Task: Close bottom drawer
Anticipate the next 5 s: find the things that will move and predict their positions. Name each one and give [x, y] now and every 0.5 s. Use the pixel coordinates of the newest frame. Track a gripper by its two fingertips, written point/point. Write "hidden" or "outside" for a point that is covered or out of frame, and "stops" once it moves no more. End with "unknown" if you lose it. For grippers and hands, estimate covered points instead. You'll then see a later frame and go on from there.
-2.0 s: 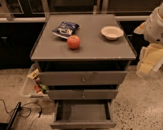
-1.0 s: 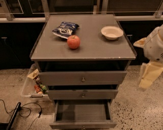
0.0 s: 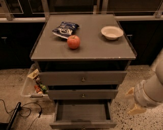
robot gripper with yellow fingers: [125, 95]/[128, 113] [125, 101]/[127, 108] [122, 111]/[123, 115] [117, 125]/[119, 126] [114, 129]/[115, 129] [113, 129]/[115, 129] [106, 126]/[107, 129] [106, 119]/[106, 122] [105, 112]/[105, 114] [103, 114]/[103, 117] [101, 119]/[101, 121]

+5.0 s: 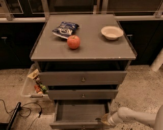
gray wooden drawer with knob: [83, 115] [83, 115] [83, 115] [83, 115] [83, 115] [83, 114] [83, 111] [83, 106] [83, 103] stops
robot gripper with yellow fingers: [101, 119]/[101, 121] [100, 123]/[101, 125] [99, 127]/[99, 129] [97, 127]/[98, 129] [97, 127]/[98, 129] [97, 126]/[98, 129] [97, 121]/[98, 129] [95, 112]/[94, 119] [94, 107]/[93, 111] [94, 105]/[94, 109] [96, 107]/[96, 117]

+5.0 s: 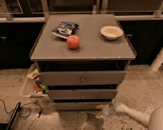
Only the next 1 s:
robot gripper with yellow fingers: [96, 107]/[96, 117] [94, 110]/[94, 122] [97, 104]/[96, 127]

